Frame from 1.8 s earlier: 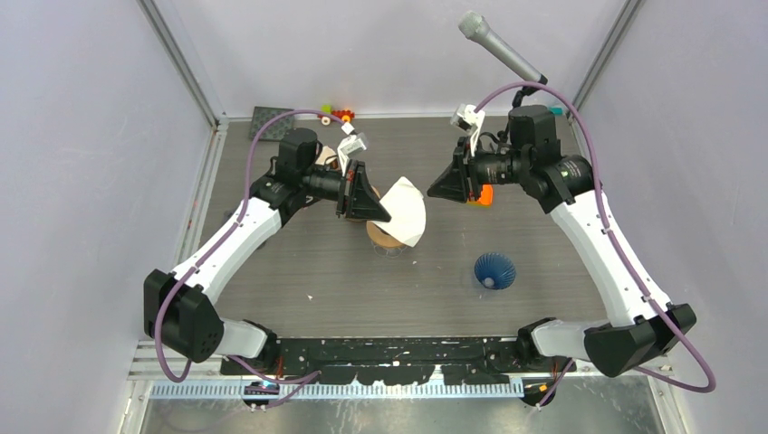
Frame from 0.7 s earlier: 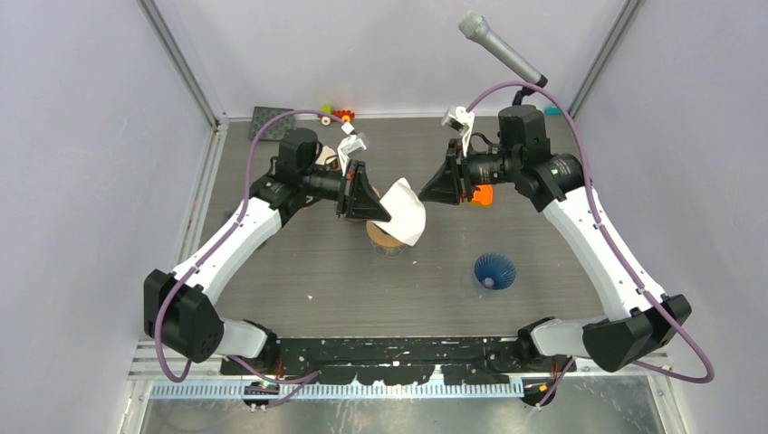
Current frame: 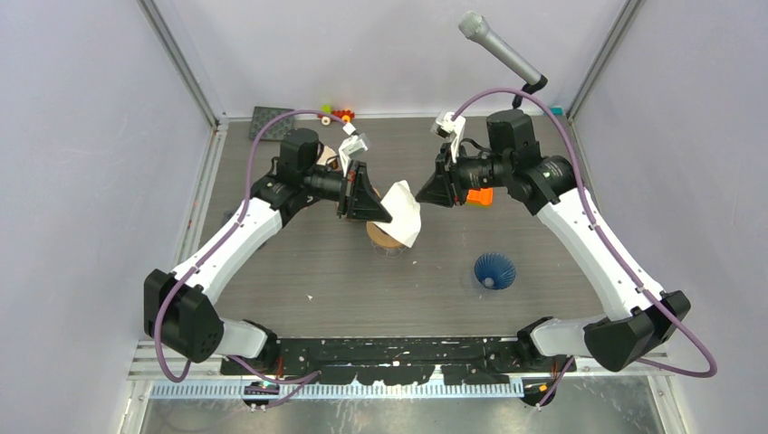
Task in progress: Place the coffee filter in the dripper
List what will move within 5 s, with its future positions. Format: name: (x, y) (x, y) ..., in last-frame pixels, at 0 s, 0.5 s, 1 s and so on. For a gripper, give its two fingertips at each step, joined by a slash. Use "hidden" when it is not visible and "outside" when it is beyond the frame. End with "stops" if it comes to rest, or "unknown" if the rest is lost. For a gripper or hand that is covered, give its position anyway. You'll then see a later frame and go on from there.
white paper coffee filter: (401, 213) (402, 213) (403, 212) (405, 224) (407, 234) (407, 236) (405, 239) (404, 244) stops
robot's left gripper: (393, 217)/(392, 218) (393, 218)/(393, 218) (393, 218)/(393, 219) (394, 226)/(393, 227) (395, 237)/(395, 238) (396, 237)/(395, 238) (395, 240)/(394, 240) stops
robot's right gripper: (416, 198)/(418, 194) (417, 202)/(420, 195) (420, 202)/(424, 195) (433, 213)/(436, 205) (425, 220)/(427, 212) (422, 225)/(423, 218) (424, 223)/(425, 217) (427, 223)/(429, 217) (421, 235)/(422, 229) stops

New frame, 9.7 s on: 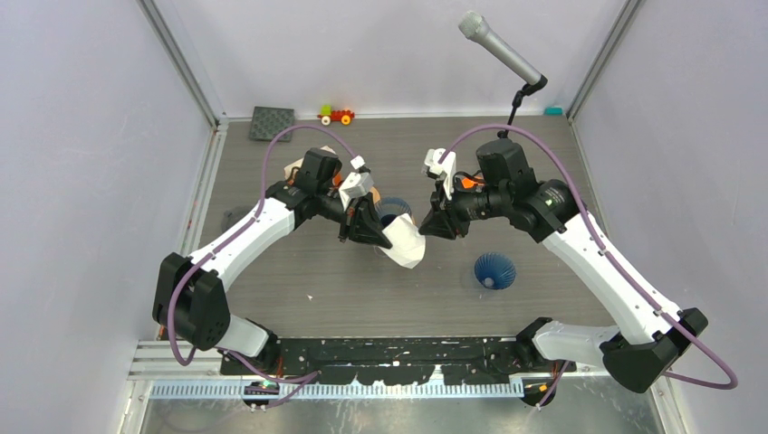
robot's right gripper: (420, 230)/(421, 225) (421, 229)/(422, 225) (421, 228)/(423, 224) (422, 226)/(423, 223) (421, 233)/(422, 229) (421, 238)/(422, 233) (417, 243)/(418, 237) (416, 250)/(416, 244) stops

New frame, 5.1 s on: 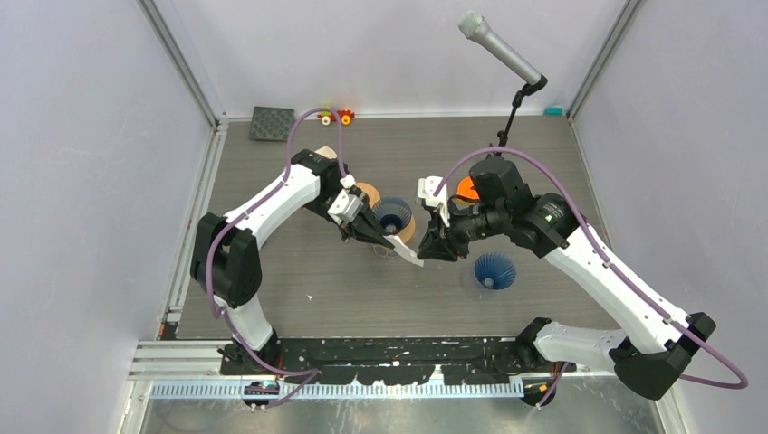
white paper coffee filter: (403, 251) (404, 248) (403, 246) (402, 245) (400, 244) (397, 236) (395, 226) (393, 224) (391, 223) (388, 234) (383, 242)
robot's left gripper: (396, 246)/(395, 247) (396, 245)/(395, 246) (394, 247)/(393, 248) (392, 249)/(392, 251) (391, 243)/(385, 254) (386, 217)/(370, 253) (350, 186)/(340, 222) (295, 166)/(299, 189) (314, 176)/(329, 203) (385, 209)/(386, 234) (390, 225)/(390, 227)
robot's right gripper: (418, 255)/(418, 248) (416, 250)/(417, 244) (417, 247)/(419, 240) (415, 247)/(417, 238) (417, 240)/(417, 240) (415, 241)/(415, 241) (411, 229)/(411, 229) (409, 224)/(409, 224) (408, 223)/(408, 223) (402, 233)/(402, 233) (401, 233)/(401, 233)

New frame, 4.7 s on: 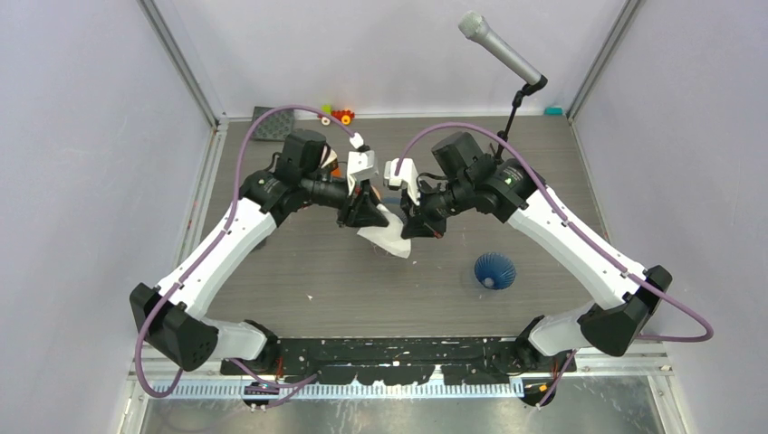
white paper coffee filter: (388, 234) (378, 251) (374, 266) stops
robot's left gripper: (389, 216)/(389, 223) (384, 241)/(384, 242) (373, 262)/(372, 263) stops
robot's right gripper: (402, 235)/(402, 235) (403, 240)/(405, 232) (404, 247)/(405, 237) (387, 268)/(387, 257) (383, 264)/(383, 253) (381, 266)/(381, 255) (379, 265)/(379, 256) stops

